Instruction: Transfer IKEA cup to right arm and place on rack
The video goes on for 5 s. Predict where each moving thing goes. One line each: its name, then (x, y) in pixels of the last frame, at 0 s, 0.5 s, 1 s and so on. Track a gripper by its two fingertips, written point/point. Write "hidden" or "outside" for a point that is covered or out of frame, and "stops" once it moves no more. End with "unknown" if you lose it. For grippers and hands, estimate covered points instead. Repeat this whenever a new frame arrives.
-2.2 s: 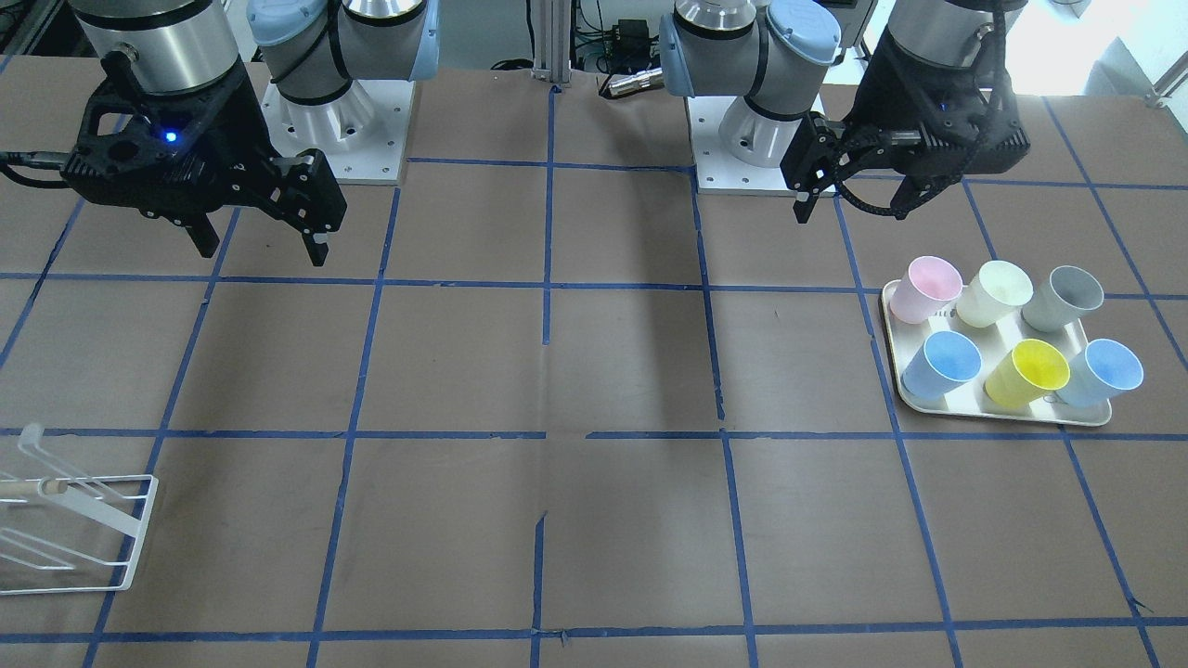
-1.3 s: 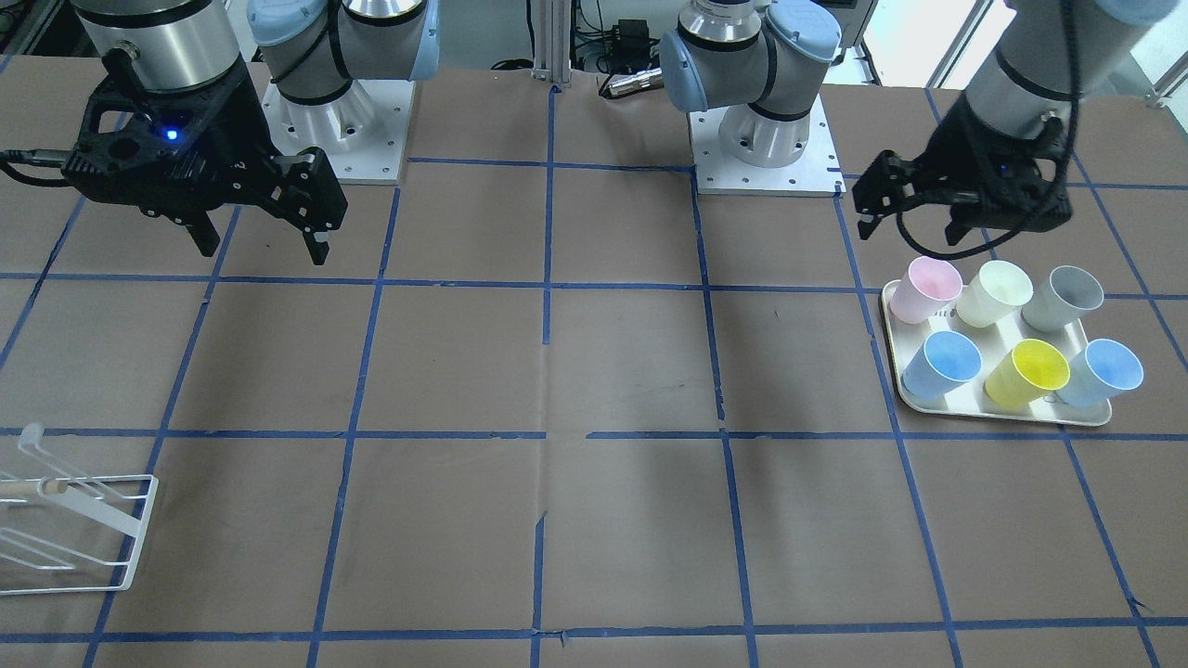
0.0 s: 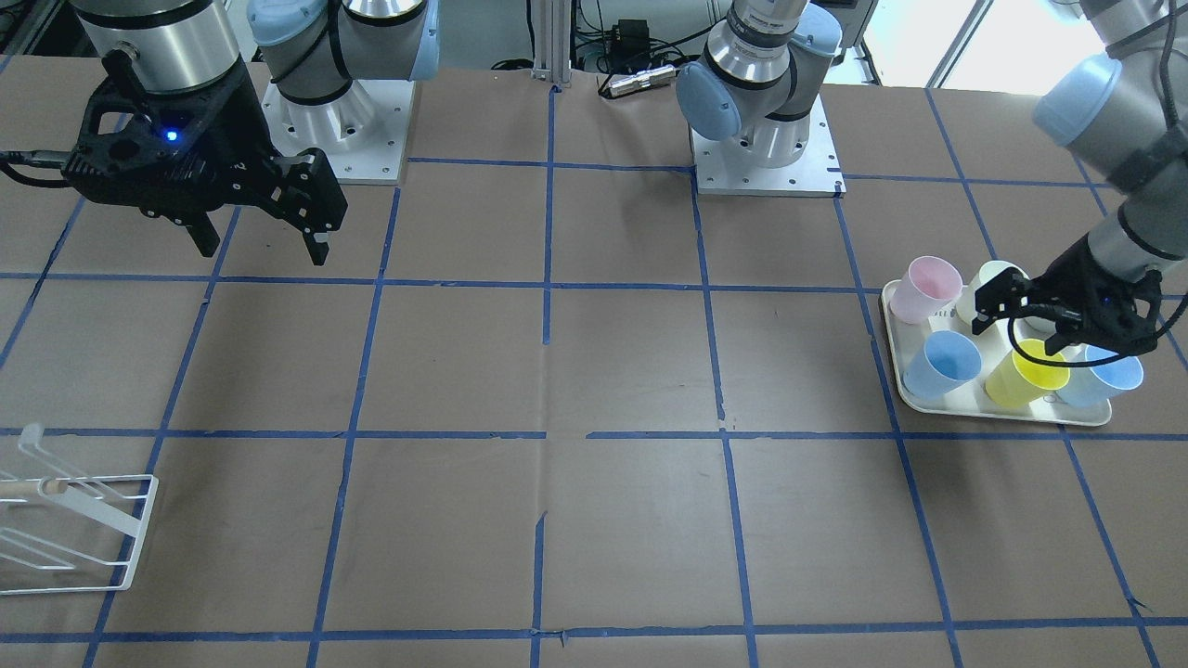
light blue cup: (941, 366) (941, 366) (941, 366) (941, 366) (946, 361) (951, 356) (911, 336) (806, 293) (696, 243) (587, 192) (530, 163)
robot's left gripper: (1045, 347)/(977, 328) (1020, 367)/(958, 349) (1006, 368)/(952, 355) (993, 366)/(948, 358) (976, 366)/(951, 362) (971, 362)/(969, 362) (973, 347)/(971, 346) (843, 307)/(842, 306) (724, 256)/(723, 255) (600, 214)/(600, 212) (511, 161)/(511, 159)
robot's right gripper: (317, 258)/(218, 250) (317, 257)/(218, 249) (317, 257)/(218, 249) (317, 257)/(219, 250) (317, 257)/(219, 249) (317, 257)/(218, 249) (316, 254)/(217, 247) (312, 253)/(212, 246) (286, 228)/(189, 221) (229, 214)/(140, 203) (217, 194)/(152, 191)

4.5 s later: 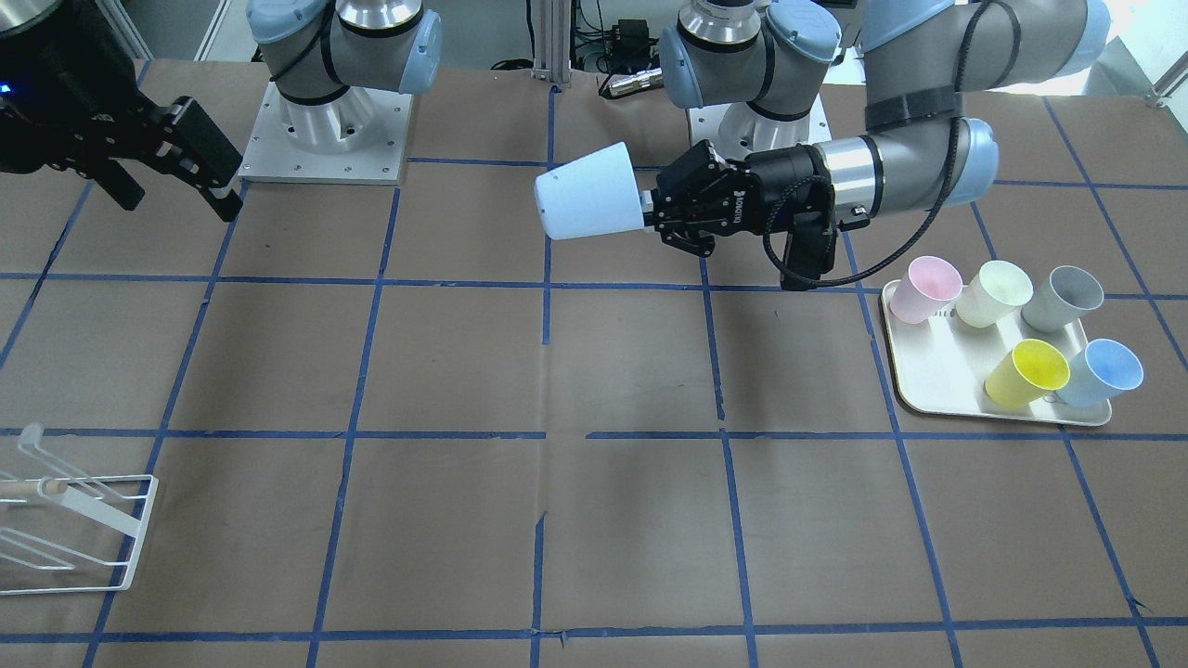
light blue cup: (590, 193) (533, 164) (475, 136) (441, 122) (431, 125) stops
robot's left gripper: (606, 217)/(606, 215) (514, 163)/(514, 161) (472, 152)/(473, 150) (449, 163)/(449, 161) (440, 159)/(440, 157) stops
robot's right gripper: (232, 214)/(142, 203) (216, 197)/(149, 193) (245, 138)/(216, 150) (265, 109)/(255, 127) (278, 103)/(273, 120) (302, 121)/(302, 110) (358, 129)/(352, 114) (388, 125)/(378, 112) (389, 133)/(380, 120) stops

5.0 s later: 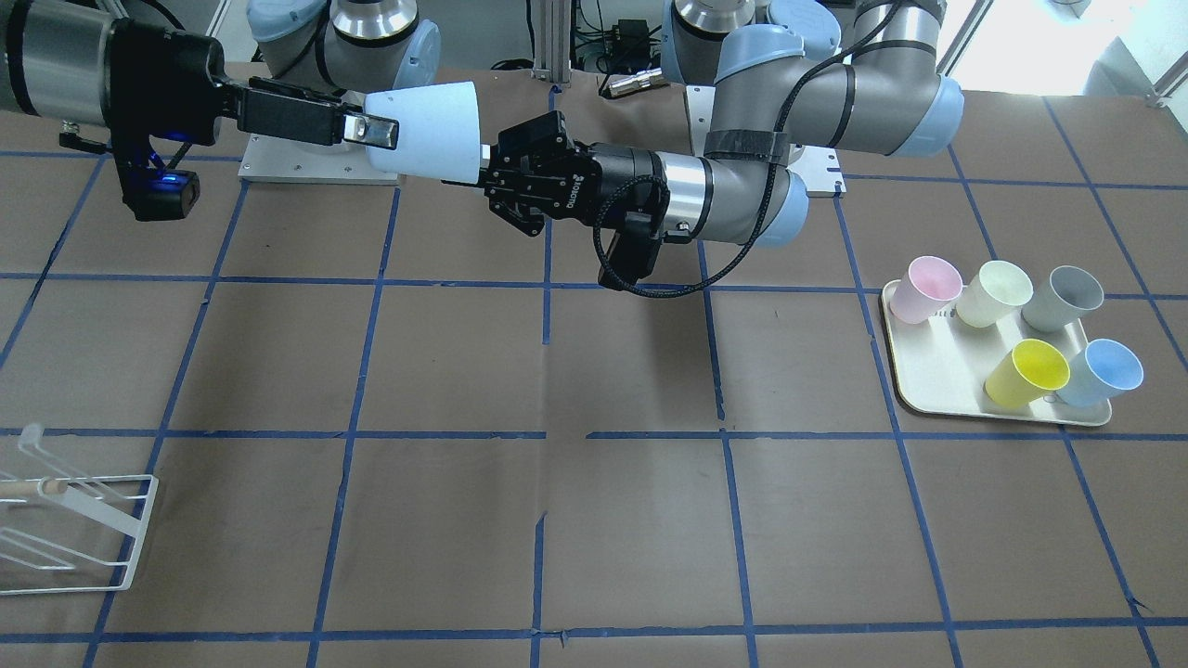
light blue cup: (425, 132) (417, 147) (409, 162) (332, 199) (233, 243) (135, 288) (96, 330) (58, 371) (21, 413) (27, 429) (37, 441)
robot's left gripper: (438, 165)/(439, 162) (440, 184)/(444, 142) (465, 199)/(473, 142) (555, 265)/(559, 208) (628, 316)/(606, 276) (730, 369)/(681, 342) (875, 335)/(796, 314) (914, 247)/(822, 241) (891, 211)/(799, 211) (881, 221)/(789, 223) (879, 222)/(787, 224)
robot's right gripper: (395, 134)/(387, 124) (394, 135)/(387, 125) (382, 156)/(376, 148) (356, 189)/(338, 183) (270, 232)/(230, 223) (150, 275)/(91, 261) (51, 323)/outside (7, 360)/outside (7, 401)/outside (16, 414)/outside (34, 431)/outside

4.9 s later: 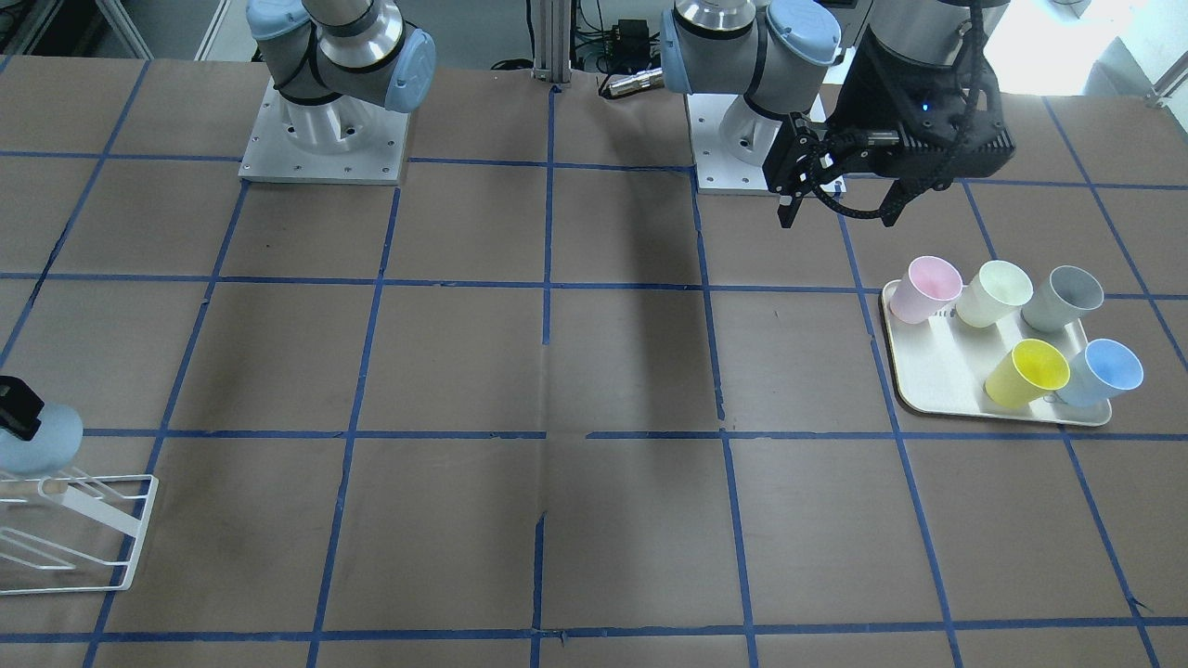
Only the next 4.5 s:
robot's right gripper: (30, 427)/outside (44, 438)/outside (46, 411)/outside (51, 296)/outside (84, 223)/outside (255, 218)/(154, 218) (338, 204)/(239, 206) stops

